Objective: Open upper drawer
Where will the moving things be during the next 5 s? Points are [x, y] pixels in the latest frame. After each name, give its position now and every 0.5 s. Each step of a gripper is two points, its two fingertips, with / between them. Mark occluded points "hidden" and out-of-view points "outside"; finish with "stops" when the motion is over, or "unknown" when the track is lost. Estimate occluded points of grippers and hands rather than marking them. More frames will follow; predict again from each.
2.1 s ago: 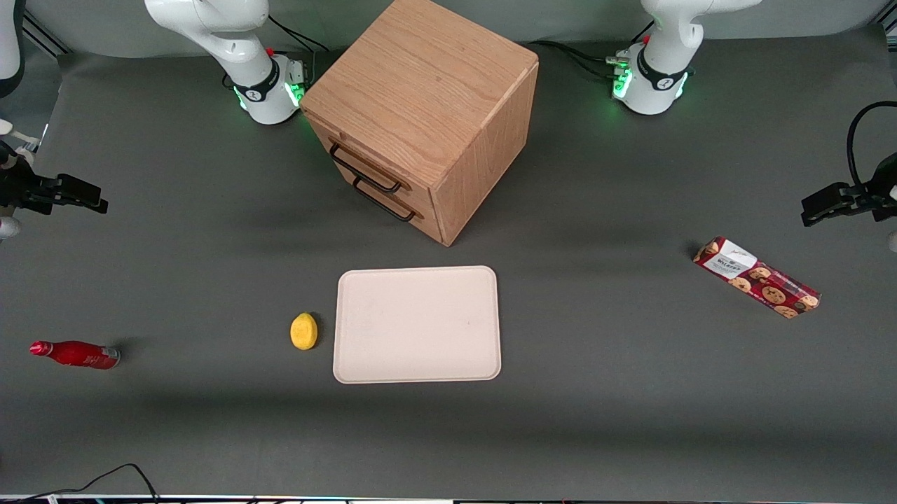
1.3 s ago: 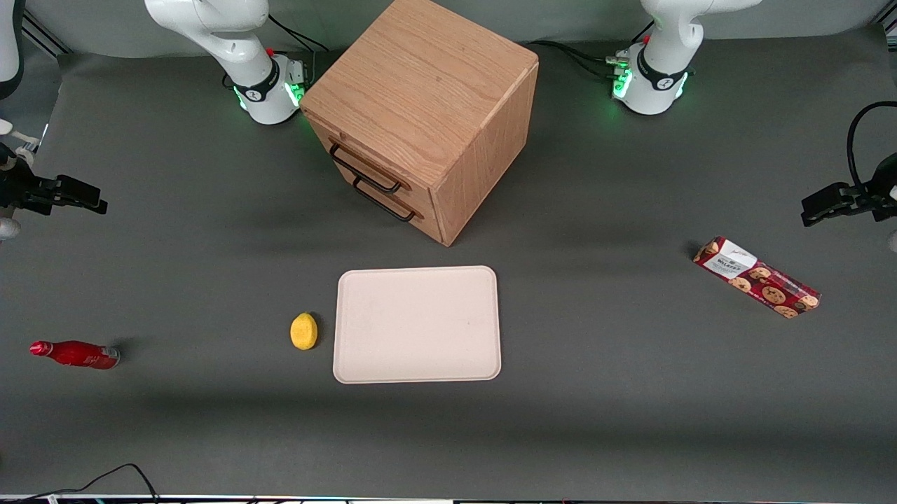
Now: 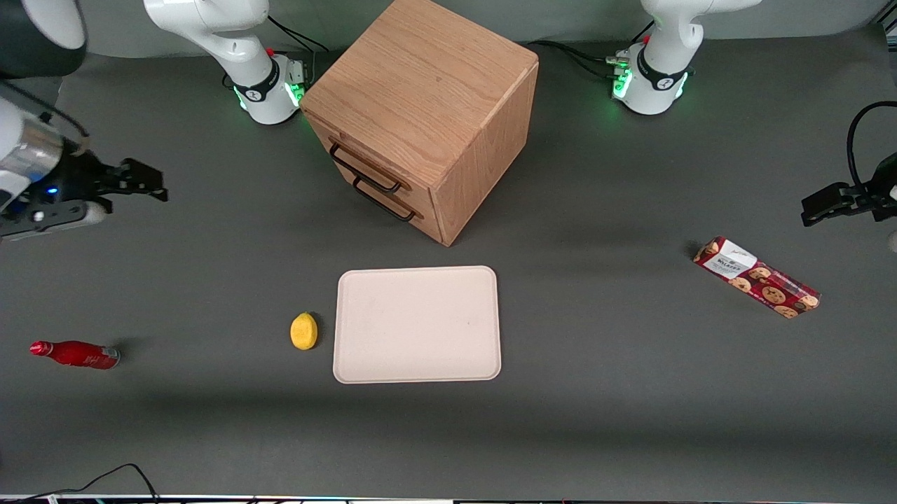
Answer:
gripper: [114, 208]/[165, 197] [186, 183]/[235, 160] [260, 158]/[303, 127] [298, 149]/[338, 114] [313, 173]/[346, 136] [323, 197]/[352, 162] [331, 198]/[358, 166] [338, 194]/[365, 163] [343, 201]/[367, 168] [342, 207]/[364, 173] [332, 222]/[353, 188]

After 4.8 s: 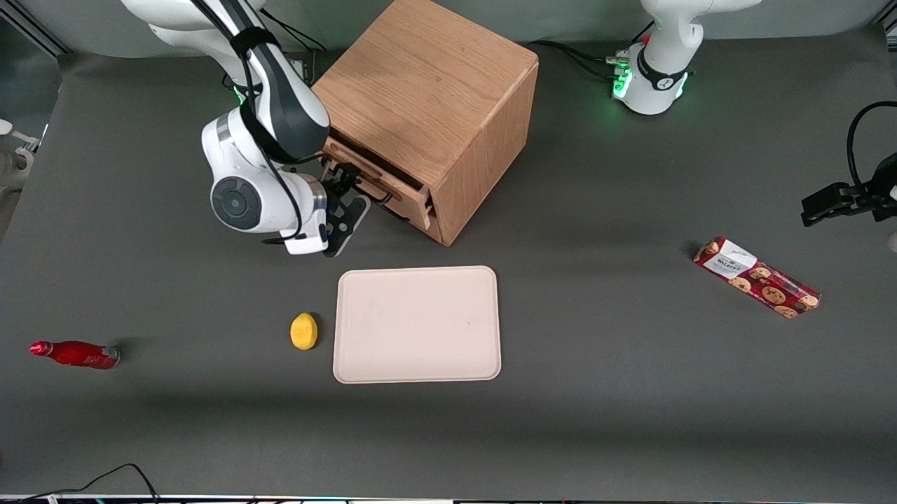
wooden upper drawer with black handle: [402, 129] [393, 140] [384, 151] [375, 162] [365, 173] [355, 187] [346, 197] [342, 201] [339, 206] stops
gripper: [335, 216]/[357, 182] [328, 230]/[350, 195] [321, 246]/[341, 211] [311, 259]/[331, 224] [300, 273]/[320, 238] [286, 287]/[306, 252] [274, 299]/[294, 263] [269, 305]/[289, 269] [265, 313]/[286, 276] [263, 318]/[285, 279] [250, 315]/[273, 274]

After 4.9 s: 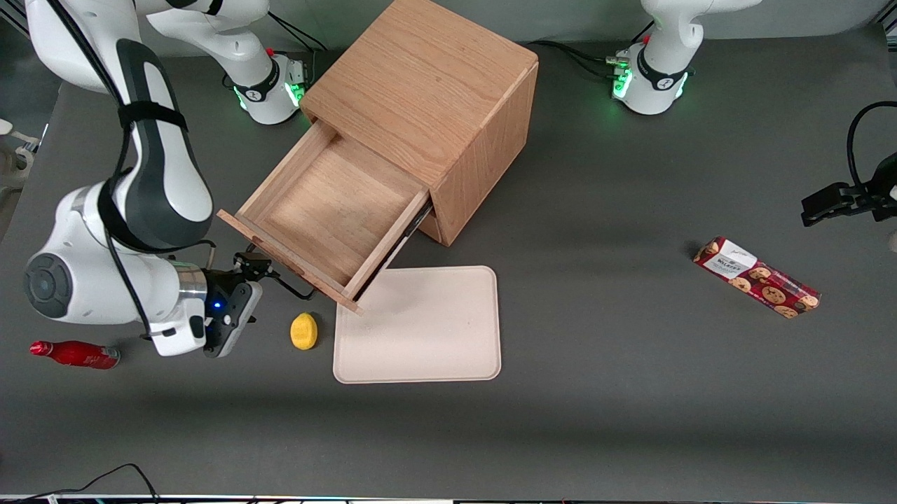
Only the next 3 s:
gripper: [253, 316]/[276, 276] [220, 299]/[245, 254] [183, 238]/[210, 188] [152, 214]/[193, 177] [122, 200]/[167, 177] [102, 208]/[150, 193] [84, 232]/[133, 219]

